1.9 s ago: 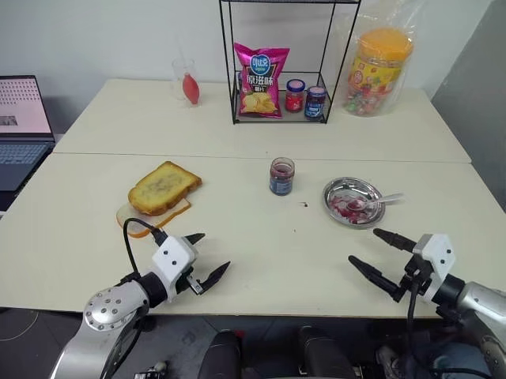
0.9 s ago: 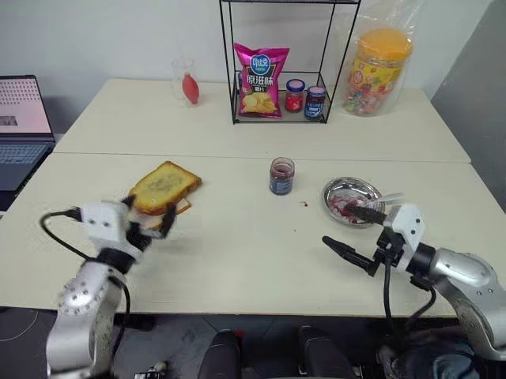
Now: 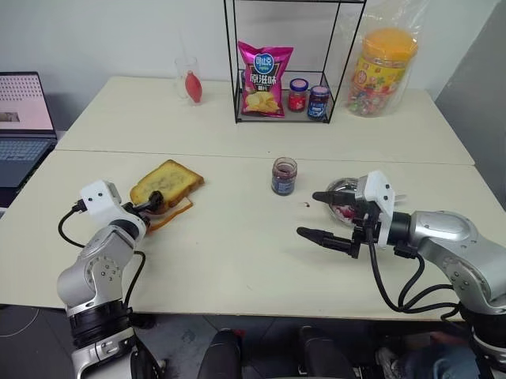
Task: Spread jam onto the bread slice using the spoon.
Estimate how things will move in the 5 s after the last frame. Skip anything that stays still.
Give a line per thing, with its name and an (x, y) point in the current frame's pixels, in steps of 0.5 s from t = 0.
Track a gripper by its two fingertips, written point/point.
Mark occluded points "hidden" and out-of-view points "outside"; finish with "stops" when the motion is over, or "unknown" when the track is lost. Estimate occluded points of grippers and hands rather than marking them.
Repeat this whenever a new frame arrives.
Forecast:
yellow toasted bread slice: (167, 186) (168, 186) (173, 182) (242, 211) (278, 240) (277, 239) (276, 238) (278, 238) (277, 238) stops
left gripper: (150, 209)/(158, 193) (150, 202)/(152, 195) (154, 195)/(155, 188) (218, 215)/(221, 208) (256, 234)/(260, 231) (250, 230)/(259, 231) (244, 226)/(257, 232) (232, 209)/(245, 236) (255, 208)/(258, 252) (277, 213)/(280, 259) (279, 214)/(283, 260)
right gripper: (312, 195)/(296, 230) (310, 197)/(296, 234) (309, 198)/(296, 235) (331, 216)/(321, 255) (342, 229)/(333, 270) (342, 230)/(333, 272) (342, 231)/(333, 273) (384, 201)/(359, 230) (431, 194)/(398, 193) (400, 193)/(391, 182) (388, 191)/(387, 181)

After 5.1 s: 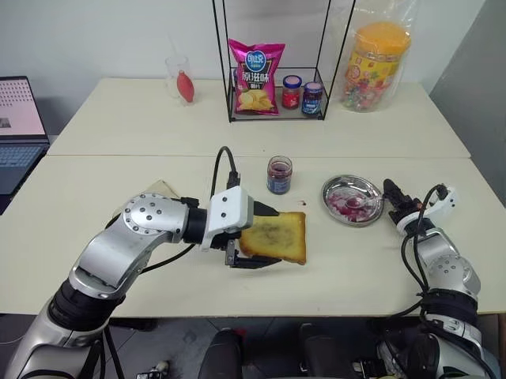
metal spoon: (373, 199) (369, 184) (346, 141) (291, 140) (279, 154) (279, 158) (278, 161) (279, 156) (281, 155) (283, 153) (285, 152)
left gripper: (279, 214)/(282, 260) (266, 203)/(273, 247) (228, 174)/(248, 208) (211, 177)/(235, 204) (213, 175)/(239, 201) (215, 176)/(240, 202) (217, 177)/(241, 203) stops
right gripper: (387, 190)/(387, 181) (388, 173)/(386, 163) (365, 119)/(363, 108) (296, 117)/(291, 109) (277, 133)/(272, 127) (281, 138)/(275, 131) (286, 141)/(281, 133) (290, 138)/(285, 129) (292, 137)/(288, 128) (296, 135)/(291, 126) (300, 133)/(295, 124)

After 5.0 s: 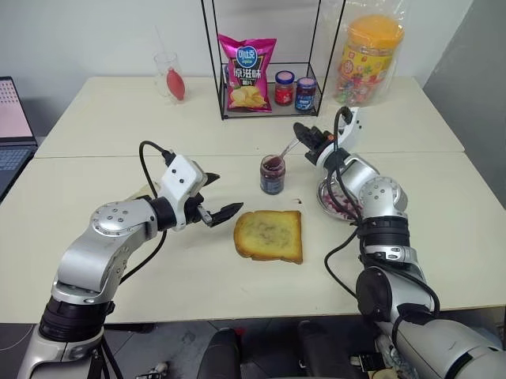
metal spoon: (285, 152) (286, 148) (289, 146) (283, 137) (266, 187) (263, 210) (266, 208) (260, 219) (293, 211) (273, 206) (284, 207)
left gripper: (220, 176)/(244, 204) (223, 177)/(246, 205) (224, 174)/(247, 201) (221, 181)/(245, 208) (211, 227)/(231, 261) (214, 233)/(233, 268) (216, 229)/(234, 264) (213, 230)/(231, 265) (216, 229)/(232, 265) (218, 230)/(233, 266) (219, 233)/(234, 270)
right gripper: (300, 133)/(295, 124) (301, 130)/(298, 120) (307, 130)/(304, 120) (303, 116)/(299, 105) (276, 165)/(271, 155) (265, 191)/(260, 182) (269, 187)/(263, 178) (266, 199)/(261, 190) (303, 193)/(299, 184) (286, 188)/(281, 179) (296, 190)/(291, 181)

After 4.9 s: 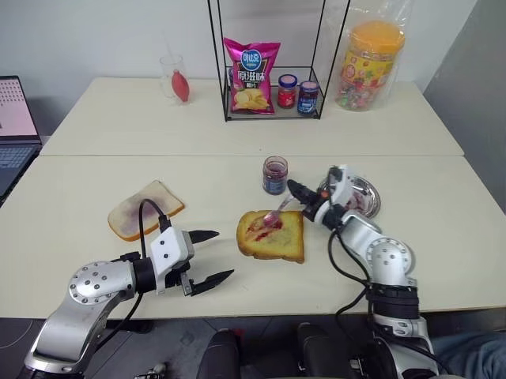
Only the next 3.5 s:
metal spoon: (281, 207) (294, 208) (272, 220) (297, 214) (341, 188) (367, 191) (375, 195) (371, 196)
left gripper: (219, 233)/(234, 270) (221, 233)/(235, 269) (221, 234)/(235, 271) (222, 231)/(236, 269) (263, 201)/(275, 244) (310, 196)/(319, 240) (321, 190)/(333, 232) (316, 186)/(329, 226)
right gripper: (293, 190)/(289, 181) (305, 190)/(301, 180) (281, 203)/(276, 193) (308, 196)/(304, 186) (361, 172)/(358, 161) (388, 179)/(386, 168) (389, 183)/(387, 171) (410, 179)/(389, 169)

